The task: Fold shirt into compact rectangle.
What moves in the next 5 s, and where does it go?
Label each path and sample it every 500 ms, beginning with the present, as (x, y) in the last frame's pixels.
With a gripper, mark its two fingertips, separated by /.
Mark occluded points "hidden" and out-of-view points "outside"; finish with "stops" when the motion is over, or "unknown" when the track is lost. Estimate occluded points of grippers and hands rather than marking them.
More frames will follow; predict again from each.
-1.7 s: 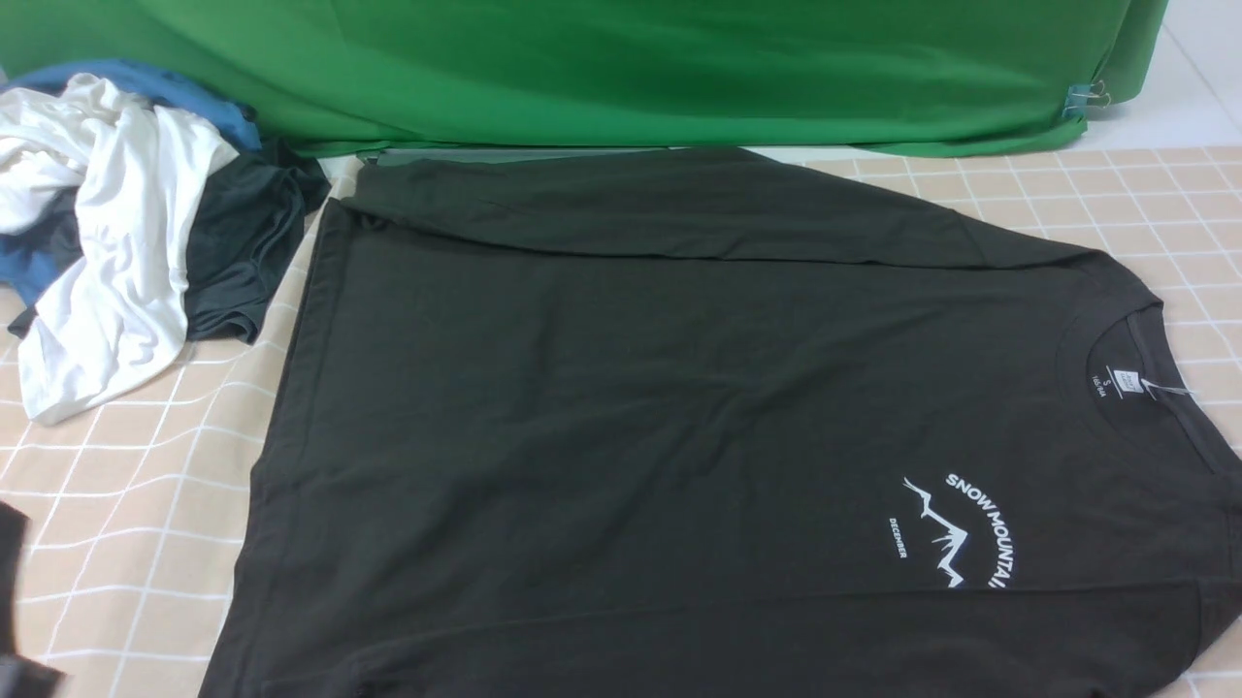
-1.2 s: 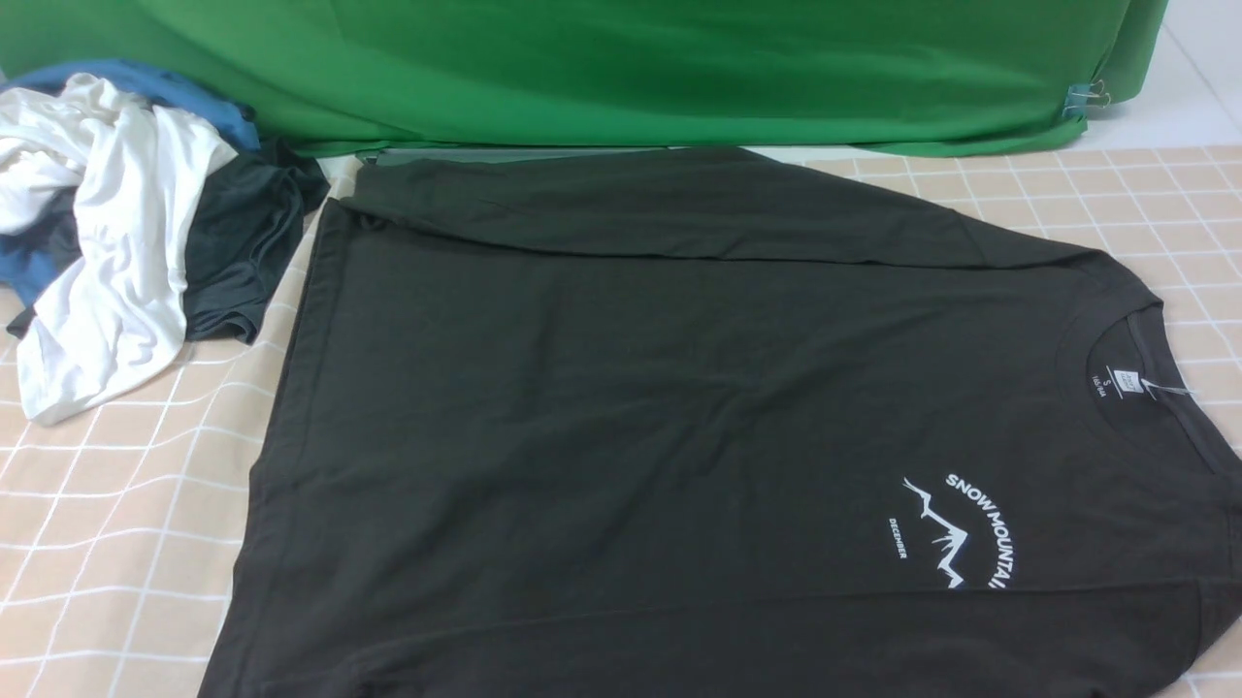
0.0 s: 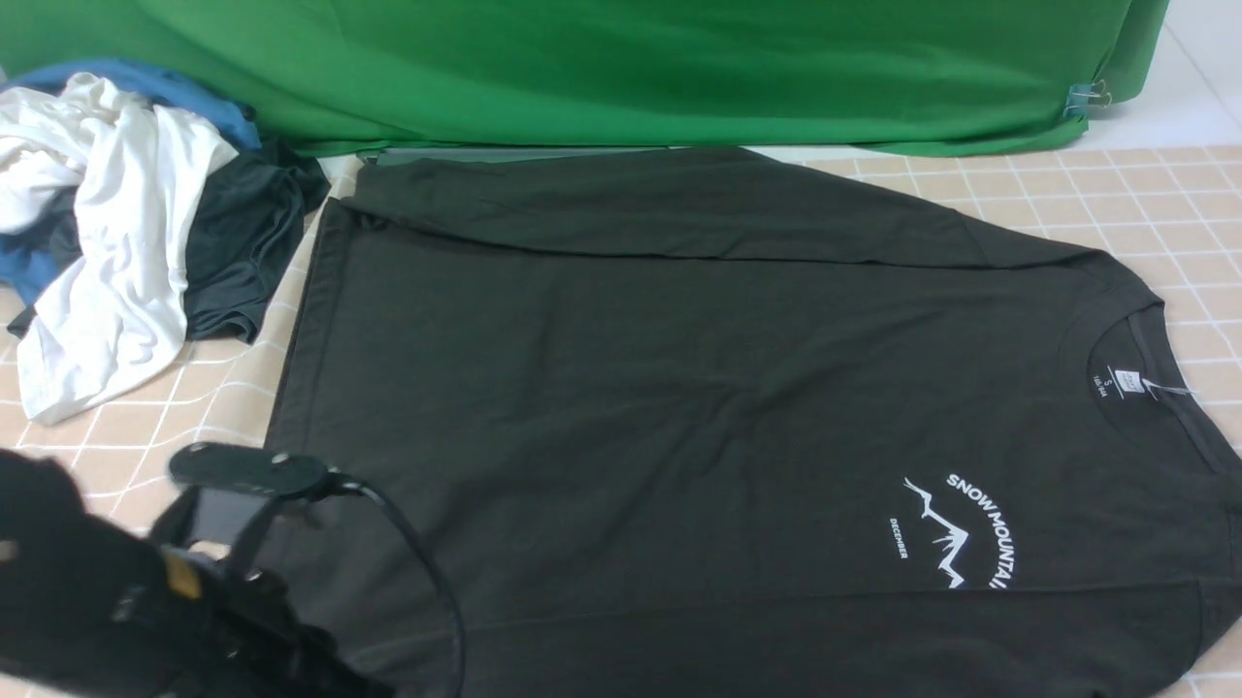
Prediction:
robot's left gripper: outside (272, 675)/outside outside (342, 653)/(348, 654) (325, 337)/(331, 339) (342, 318)/(347, 319) (302, 203)/(366, 218) (333, 174)/(392, 166) (346, 222)/(397, 204) (362, 209)/(406, 190) (378, 153)/(381, 152)

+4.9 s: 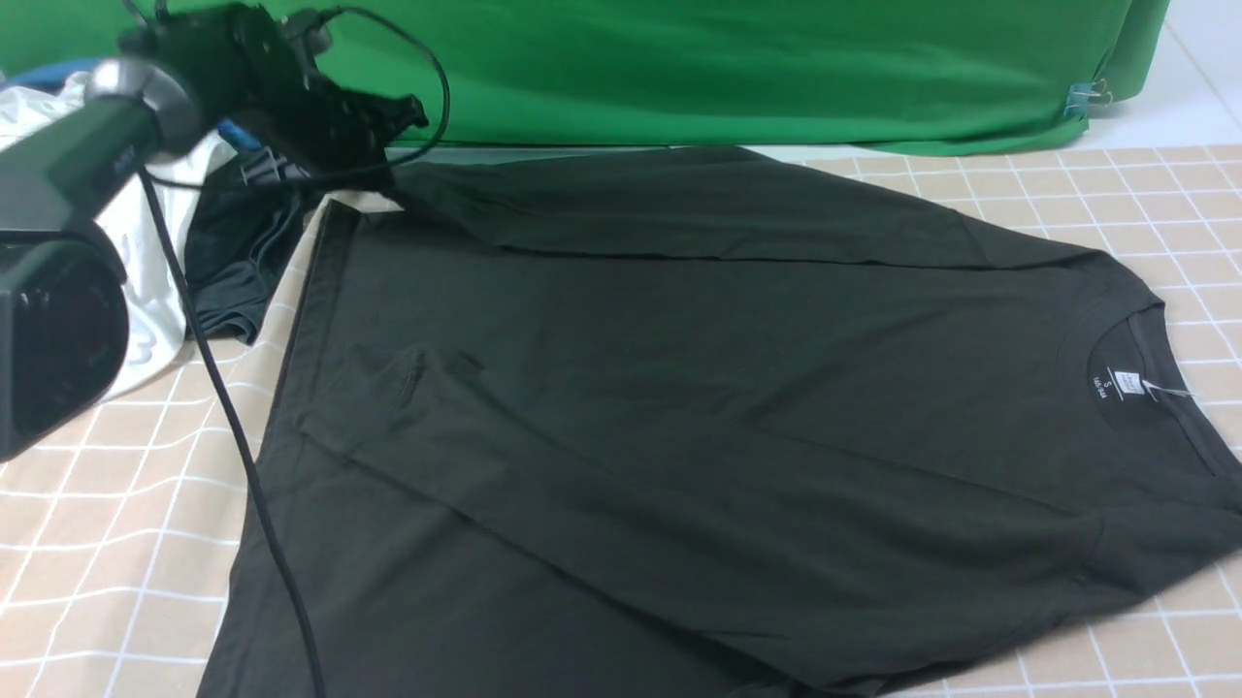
dark long-sleeve shirt: (691, 432) (688, 436) (686, 444) (685, 450) (685, 450) (685, 450) (685, 450) (685, 450) (681, 454) stops
robot's left gripper: (384, 176)/(387, 175) (328, 52)/(333, 51) (282, 197)/(288, 196) (309, 432)/(316, 430) (242, 455)/(331, 453) (225, 544)/(229, 544) outside outside outside outside outside
robot's right gripper: outside outside outside outside outside (1220, 482)/(1235, 480) (1210, 443)/(1226, 441) (1208, 440)/(1227, 439) outside (1116, 567)/(1216, 574) (1133, 603)/(1179, 604)

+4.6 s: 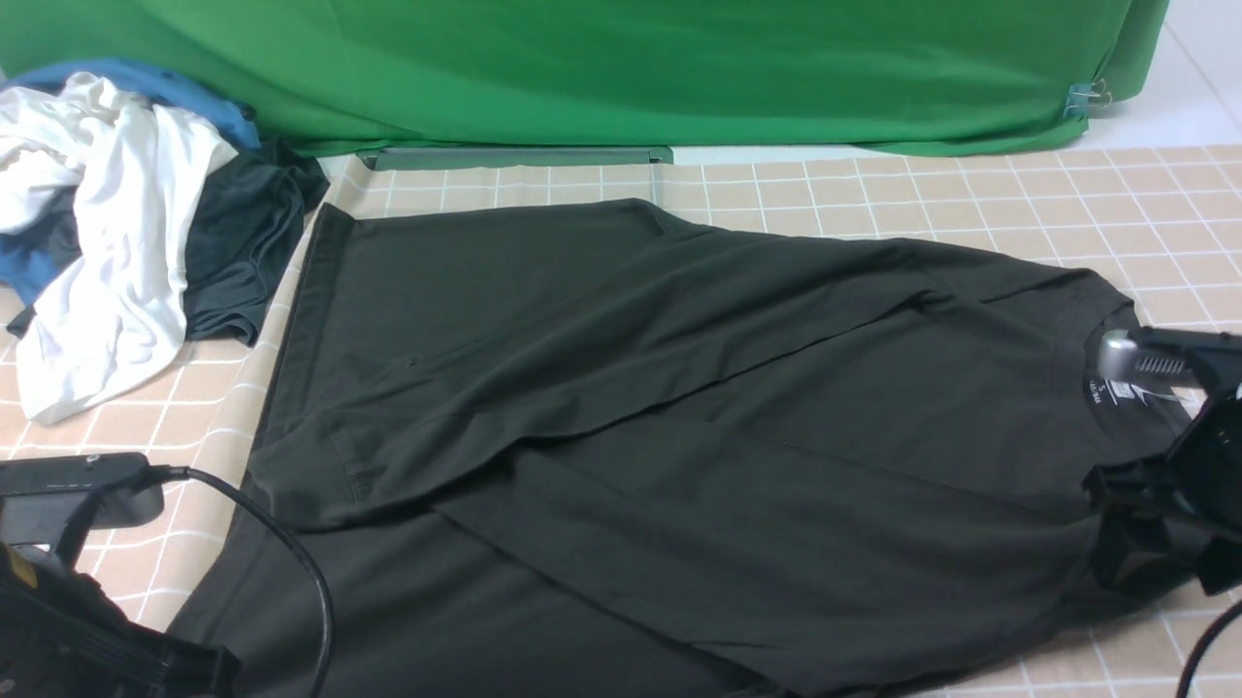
dark long-sleeve shirt: (677, 458) (677, 458) (681, 402) (686, 345) (690, 302) (693, 306) (697, 311) (699, 314) (699, 314) (682, 320) (678, 321)
robot's left gripper: outside outside (149, 487)/(154, 486) (235, 251)/(239, 251) (261, 166)/(264, 166) (270, 175)/(293, 170) (210, 224)/(216, 224) (254, 369)/(302, 366) (283, 400)/(352, 390) (262, 359)/(273, 359) (259, 354)/(270, 354)
robot's right gripper: (1104, 575)/(1202, 583) (1150, 601)/(1163, 600) (1183, 499)/(1191, 499) (1141, 279)/(1148, 279) (1041, 215)/(1047, 215) (1011, 190)/(1035, 190) (1101, 72)/(1109, 72) (1119, 155)/(1124, 154) (1123, 155)/(1128, 154) (1210, 227)/(1221, 227) (1079, 329)/(1153, 342)

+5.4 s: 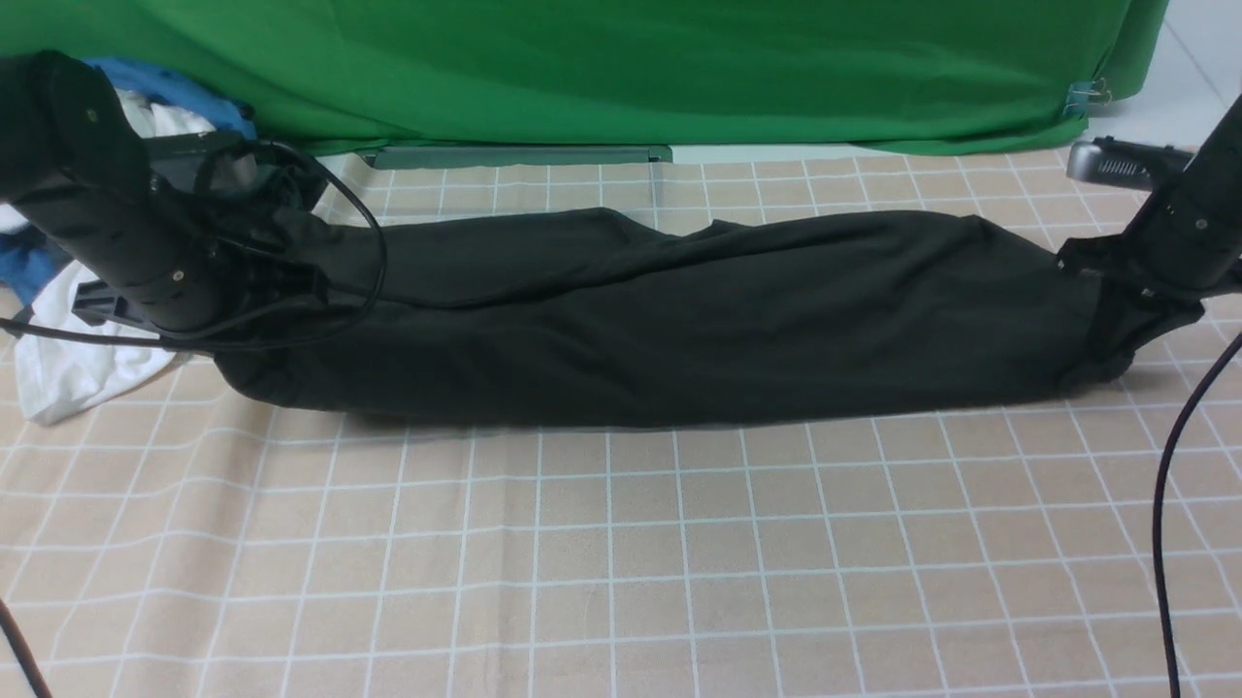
dark long-sleeve shirt: (675, 322) (689, 489) (671, 544) (664, 566) (664, 566) (664, 563) (664, 562) (664, 562) (665, 562) (661, 562) (640, 558)
robot's left gripper: (266, 355)/(277, 355) (206, 495)/(219, 493) (149, 618)/(175, 616) (184, 472)/(260, 468) (425, 573)/(428, 574) (471, 440)/(474, 441) (474, 451)/(477, 451) (527, 615)/(530, 616) (529, 611)/(532, 611) (530, 608)/(533, 609) (532, 594)/(535, 594)
robot's right gripper: (1094, 353)/(1103, 354) outside outside outside outside outside outside (1226, 571)/outside (1174, 614)/outside (1219, 628)/(1233, 629) outside

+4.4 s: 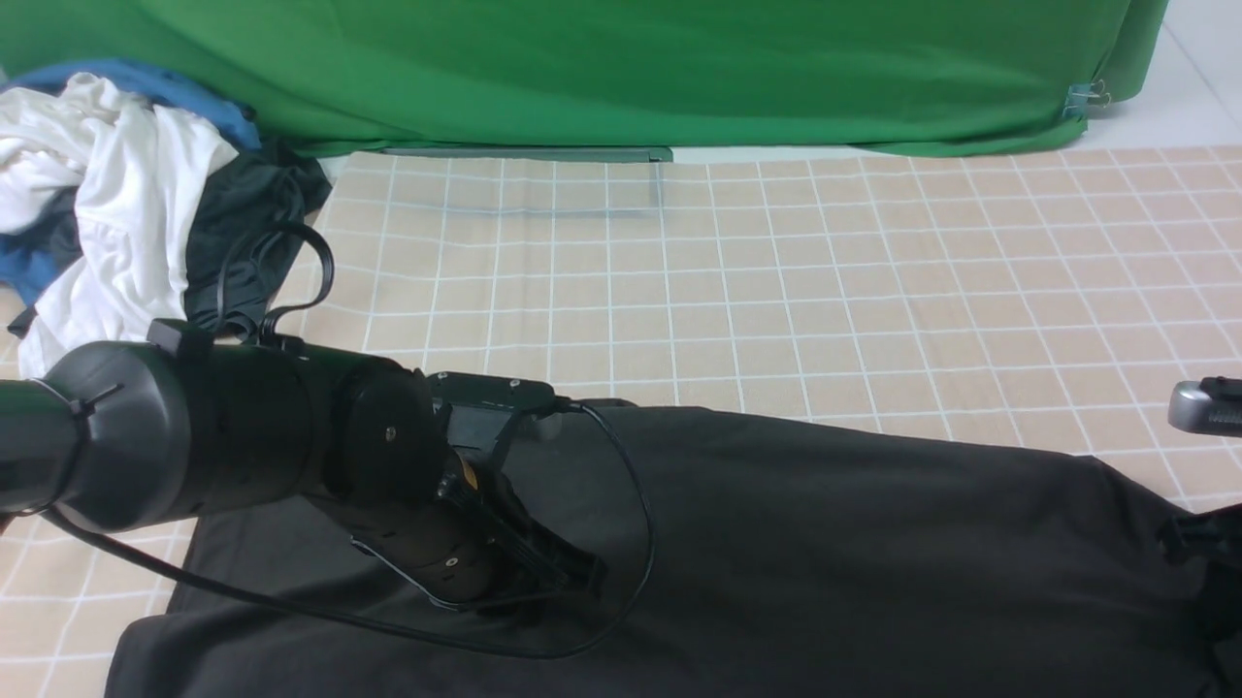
dark long-sleeve shirt: (666, 562) (644, 559) (623, 556) (602, 553) (528, 553) (499, 556) stops
robot's left gripper: (530, 608)/(533, 609) (534, 599)/(537, 599) (436, 423)/(439, 423) (61, 383)/(65, 383) (84, 373)/(88, 373) (84, 372)/(88, 371) (149, 438)/(153, 437) (272, 506)/(292, 504) (300, 549)/(349, 544) (298, 466)/(300, 466) (283, 425)/(286, 425)
robot's right gripper: (1208, 630)/outside outside outside (815, 383)/(823, 382) (421, 444)/(431, 442) (255, 528)/(301, 517) (507, 334)/(520, 327) (707, 497)/(712, 493) (683, 483)/(688, 479) (679, 479)/(684, 475) (674, 473)/(679, 469)

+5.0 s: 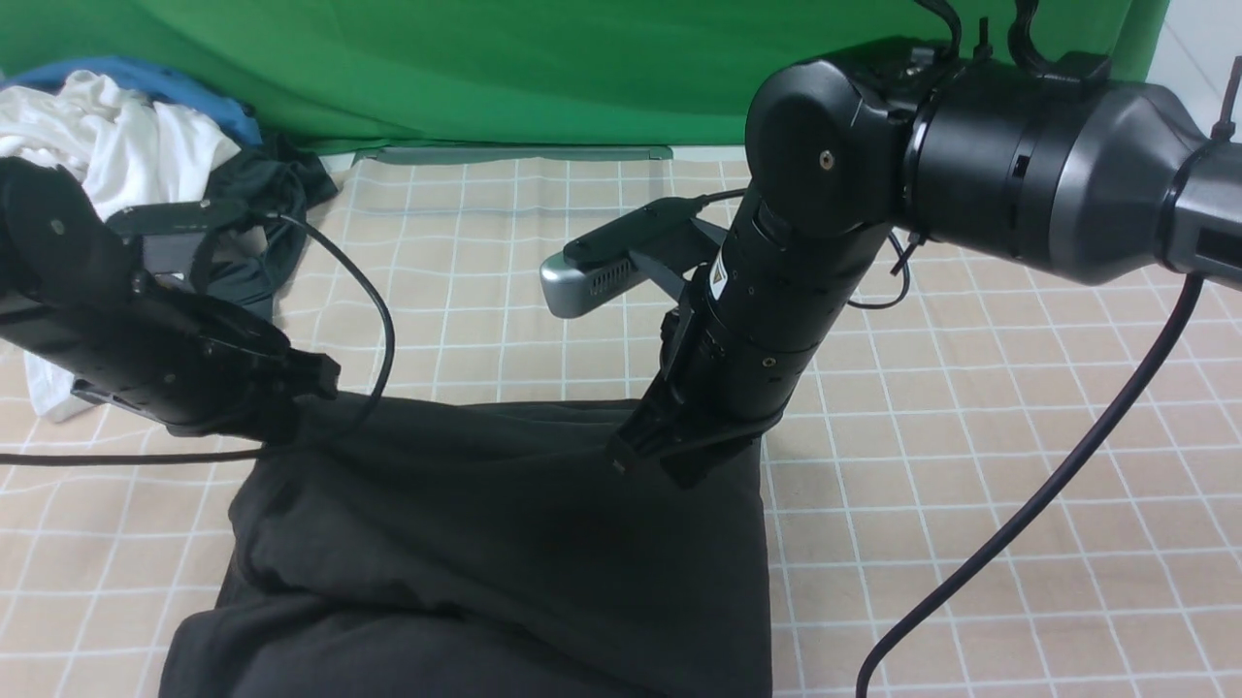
robot's left gripper: (282, 423)/(285, 423) (253, 414)/(290, 414) (346, 541)/(349, 541) (298, 597)/(301, 597) (343, 566)/(346, 565) (314, 650)/(317, 650) (409, 592)/(412, 592) outside (412, 598)/(415, 599) (335, 591)/(339, 591) (228, 591)/(232, 591)
robot's right gripper: (675, 473)/(679, 470) (678, 481)/(687, 474) (670, 477)/(684, 467) (670, 478)/(685, 466) (691, 582)/(695, 578) (698, 662)/(702, 659) (765, 499)/(770, 497) (748, 450)/(753, 448) (681, 448)/(686, 447) (701, 450)/(705, 449) (800, 301)/(805, 299)

